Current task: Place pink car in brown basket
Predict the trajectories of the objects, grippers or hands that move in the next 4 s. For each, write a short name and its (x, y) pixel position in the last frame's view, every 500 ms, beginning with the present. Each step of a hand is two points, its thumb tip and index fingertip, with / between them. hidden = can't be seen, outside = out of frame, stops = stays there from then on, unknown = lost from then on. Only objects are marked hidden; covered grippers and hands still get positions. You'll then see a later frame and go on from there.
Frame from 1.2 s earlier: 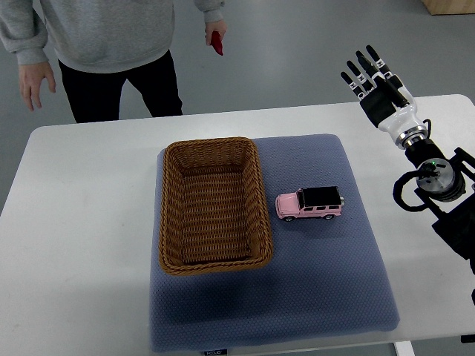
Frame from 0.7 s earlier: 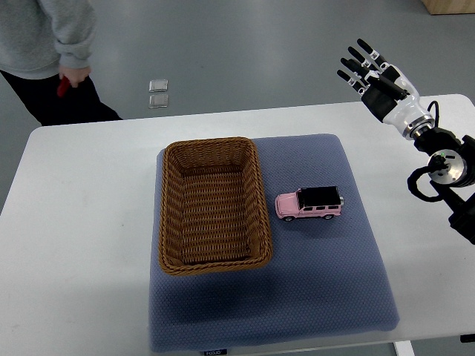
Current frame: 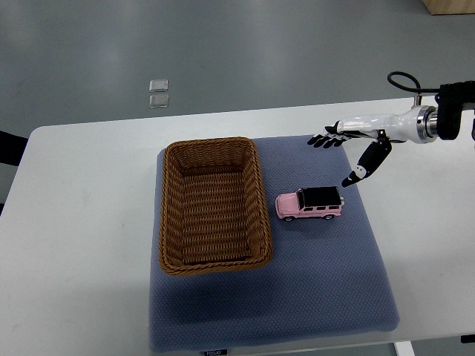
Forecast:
pink toy car: (310, 203) (310, 203) (310, 204) (314, 203) (324, 171) (266, 155) (223, 179) (215, 190) (214, 196)
black and white robot hand: (344, 185)/(314, 145) (328, 205)/(305, 166) (317, 220)/(299, 185) (323, 213)/(302, 189) (332, 180)/(310, 157) (276, 162)/(253, 138) (231, 187)/(212, 161) (254, 143)/(242, 115) (291, 82)/(286, 50)

